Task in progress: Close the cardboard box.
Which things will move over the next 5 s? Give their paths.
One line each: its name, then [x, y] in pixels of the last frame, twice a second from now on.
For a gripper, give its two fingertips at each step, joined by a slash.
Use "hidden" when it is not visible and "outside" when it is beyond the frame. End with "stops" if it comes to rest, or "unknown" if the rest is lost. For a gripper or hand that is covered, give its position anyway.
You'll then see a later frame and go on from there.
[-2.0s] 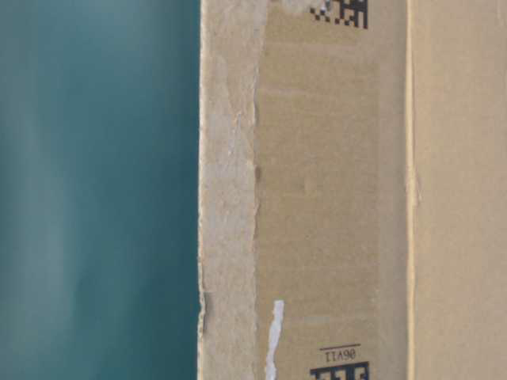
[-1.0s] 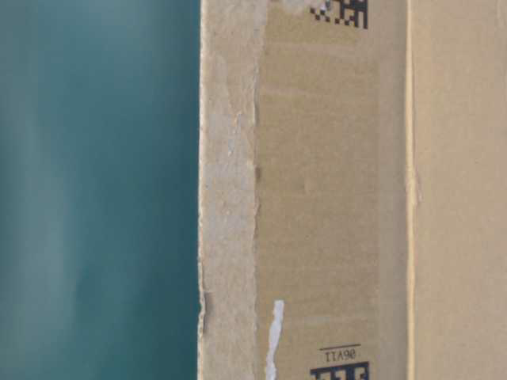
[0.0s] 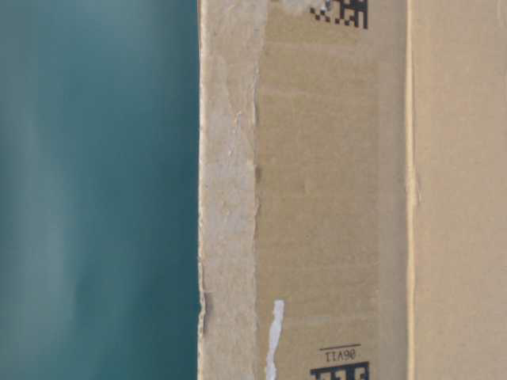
cardboard box: [353, 190] [353, 190] [353, 190] [353, 190] [353, 190] [353, 190] [353, 190] [353, 190] [353, 190] [374, 190] [390, 192]
left gripper: outside outside outside [287, 246]/[287, 246] [282, 165]/[282, 165] [308, 155]/[308, 155] [315, 155]/[315, 155] stops
right gripper: outside [273, 79]/[273, 79] [281, 71]/[281, 71] [282, 71]/[282, 71] [285, 71]/[285, 71] [285, 68]/[285, 68] [233, 48]/[230, 50] outside outside [295, 28]/[283, 31] [347, 48]/[337, 51]

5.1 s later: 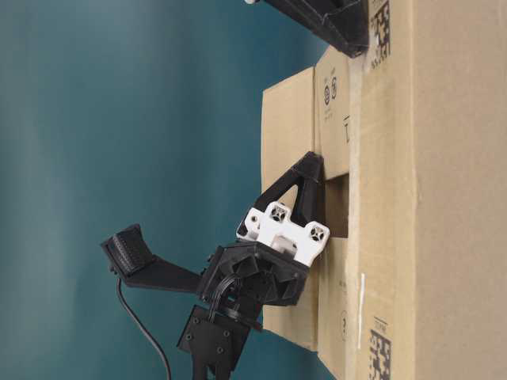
cardboard box: [393, 192] [386, 192] [386, 192] [386, 192] [381, 192] [370, 192] [399, 192] [412, 192] stops
left gripper: [319, 156]/[316, 154] [218, 160]/[214, 158] [242, 189]/[240, 190] [267, 219]/[267, 222] [257, 212]/[257, 216] [238, 212]/[237, 215] [305, 237]/[302, 234] [335, 249]/[330, 243] [327, 265]/[321, 259] [313, 291]/[304, 287] [298, 318]/[286, 314]
right gripper: [363, 54]/[353, 57] [363, 55]/[353, 58] [363, 55]/[353, 59] [363, 56]/[353, 59] [363, 56]/[353, 59] [363, 56]/[353, 59] [363, 56]/[353, 60] [356, 62]/[346, 66] [349, 68]/[340, 71] [346, 70]/[336, 73] [343, 73]/[333, 76]

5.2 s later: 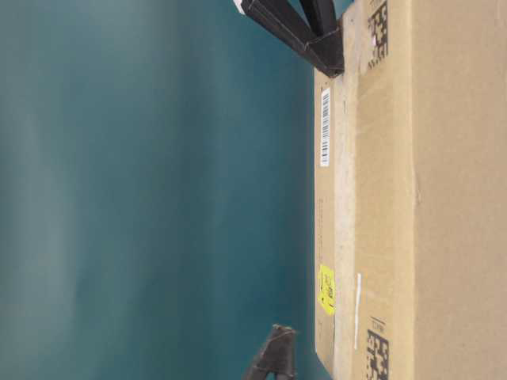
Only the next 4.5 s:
left gripper: [292, 329]/[279, 326] [338, 321]/[326, 318] [345, 320]/[334, 317] stops

